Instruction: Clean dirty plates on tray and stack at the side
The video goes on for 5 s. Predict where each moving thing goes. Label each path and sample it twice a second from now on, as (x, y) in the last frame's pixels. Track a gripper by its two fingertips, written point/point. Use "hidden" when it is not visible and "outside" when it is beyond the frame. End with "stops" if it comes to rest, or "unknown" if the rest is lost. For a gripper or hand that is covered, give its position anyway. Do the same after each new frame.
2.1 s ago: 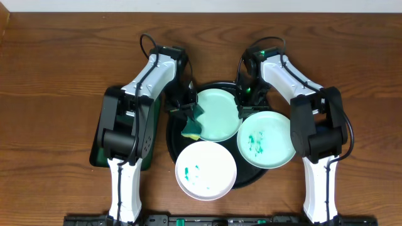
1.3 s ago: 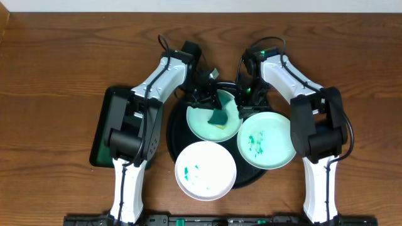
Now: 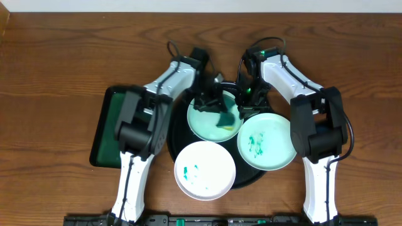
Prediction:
green and yellow sponge: (227, 113) (215, 112) (203, 111) (198, 106) (196, 99) (193, 93) (170, 94) (144, 101) (131, 117) (127, 124) (126, 122)
mint green plate: (215, 116) (214, 115) (213, 115) (212, 113) (211, 110) (211, 111) (213, 114) (214, 116) (213, 116) (214, 116) (209, 110)
white plate with green stains: (205, 171) (205, 171) (205, 170) (201, 168) (195, 164) (193, 164) (193, 166) (193, 168) stops
robot's left gripper: (223, 112)/(225, 111) (204, 109)/(205, 109) (194, 108)/(195, 108) (191, 99)/(192, 99) (189, 92)/(190, 92) (183, 86)/(184, 86) (158, 76)/(160, 76) (136, 93)/(138, 93) (121, 123)/(123, 122) (111, 127)/(131, 117) (115, 127)/(135, 116)
robot's right gripper: (242, 118)/(242, 118) (242, 118)/(242, 118) (240, 117)/(240, 117) (238, 116)/(238, 116) (238, 116)/(238, 116) (238, 117)/(238, 117) (241, 118)/(241, 118) (240, 117)/(240, 117) (240, 117)/(240, 117) (240, 114)/(240, 114) (238, 100)/(238, 100)

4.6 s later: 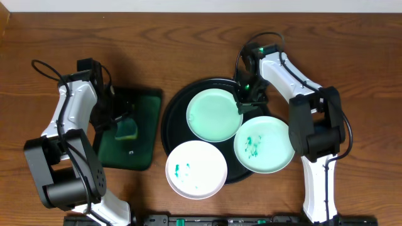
mint green plate: (215, 116) (207, 108) (204, 103) (203, 95) (198, 88) (193, 91) (213, 80) (217, 77) (216, 77) (216, 76) (222, 72)
robot's left gripper: (112, 127)/(132, 117) (115, 127)/(136, 116) (110, 121)/(132, 109) (101, 118)/(121, 104) (88, 125)/(103, 106) (92, 119)/(109, 102) (88, 121)/(106, 103) (96, 119)/(115, 103) stops
robot's right gripper: (240, 112)/(240, 112) (235, 97)/(235, 97) (228, 97)/(228, 97) (230, 83)/(230, 83) (225, 77)/(225, 77) (219, 78)/(219, 78) (237, 71)/(237, 71) (242, 60)/(242, 60) (236, 56)/(236, 56) (224, 60)/(224, 60) (223, 62)/(223, 62)

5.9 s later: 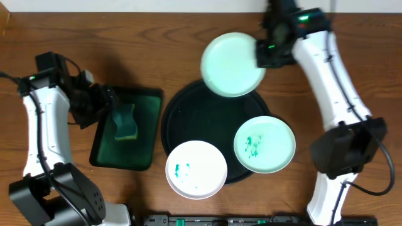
mint green plate: (233, 65) (299, 67) (334, 87) (339, 101) stops
mint green plate: (264, 144) (264, 144) (264, 144) (264, 144) (264, 144) (264, 144) (264, 144) (263, 144) (256, 138) (244, 124) (227, 122)
robot's left gripper: (103, 117)/(123, 102) (122, 114)/(145, 104) (124, 112)/(148, 104) (124, 112)/(148, 103) stops
robot's right gripper: (267, 64)/(267, 64) (339, 70)/(339, 70) (358, 107)/(358, 107) (355, 117)/(361, 123) (363, 84)/(376, 95) (307, 98)/(322, 104) (285, 128)/(298, 133) (287, 141)/(291, 143) (282, 145)/(282, 145) (272, 125)/(272, 125) (249, 123)/(249, 123)

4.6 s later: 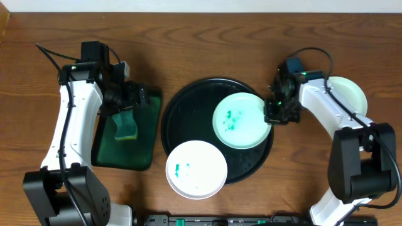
green and yellow sponge: (126, 122) (126, 122) (126, 122) (127, 123) (128, 124) (120, 111) (150, 102) (191, 113) (219, 120) (225, 121) (215, 121)
mint green plate: (242, 121) (223, 122) stops
robot's left gripper: (123, 109)/(149, 101) (122, 109)/(146, 103) (115, 121)/(138, 116) (117, 129)/(128, 125) (126, 127)/(127, 126) (116, 112)/(118, 111) (150, 105)/(151, 105) (197, 114)/(198, 114) (219, 126)/(221, 126) (225, 122)/(226, 122) (210, 122)/(211, 123)
robot's right gripper: (268, 122)/(268, 122) (248, 121)/(248, 121) (247, 120)/(247, 120) (248, 121)/(248, 121) stops

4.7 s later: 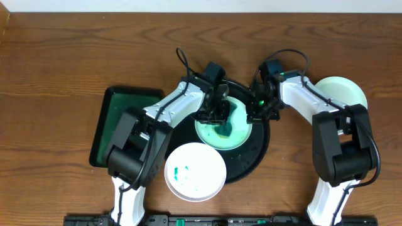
green and yellow sponge: (225, 121) (210, 121) (206, 122) (230, 130) (231, 119) (210, 110) (200, 121) (200, 132) (214, 136) (224, 135) (218, 126)
mint green plate: (223, 123) (222, 123) (219, 124) (222, 124) (222, 124) (221, 123) (217, 126) (216, 129) (218, 130) stops
white plate with green stains: (195, 172) (193, 171) (189, 171) (191, 172) (192, 172) (191, 173) (191, 178) (191, 181) (195, 184) (197, 184) (194, 180)
round black tray: (214, 131) (212, 131) (210, 131) (212, 132) (212, 132) (212, 132) (209, 135) (208, 137) (210, 139) stops
robot's left gripper: (222, 122)/(223, 122) (203, 123)/(204, 123) (203, 125)/(204, 125) (232, 133)/(233, 133) (228, 121)/(230, 121) (202, 111)/(204, 111) (190, 124)/(192, 124) (192, 134)/(194, 134) (213, 142)/(214, 143) (233, 136)/(234, 136) (224, 124)/(226, 124)
robot's right gripper: (248, 123)/(248, 123) (248, 124)/(248, 124) (245, 125)/(245, 125) (246, 125)/(246, 125) (247, 126)/(247, 126) (247, 126)/(247, 126) (243, 127)/(243, 127) (242, 129)/(242, 129) (244, 129)/(244, 129) stops

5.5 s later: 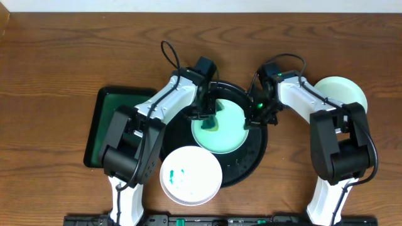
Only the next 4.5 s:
green and yellow sponge: (212, 116) (196, 117) (159, 113) (128, 115) (122, 124) stops
mint green plate: (220, 126) (220, 126) (220, 126) (220, 126) (220, 126) (221, 126) (213, 121) (212, 121) (217, 91) (225, 95)
robot's left gripper: (203, 118)/(204, 118) (187, 117)/(189, 117) (150, 113)/(152, 113) (113, 115)/(114, 114) (114, 120)/(129, 114) (115, 121)/(133, 113) (107, 122)/(130, 111) (98, 128)/(121, 113) (99, 126)/(122, 110) (104, 119)/(126, 105)
robot's right gripper: (246, 129)/(246, 129) (246, 128)/(246, 128) (246, 128)/(246, 128) (246, 128)/(246, 128) (246, 128)/(246, 128) (247, 122)/(247, 122) (238, 110)/(238, 110) (237, 111)/(237, 111) (245, 80)/(245, 80) (247, 83)/(247, 83)

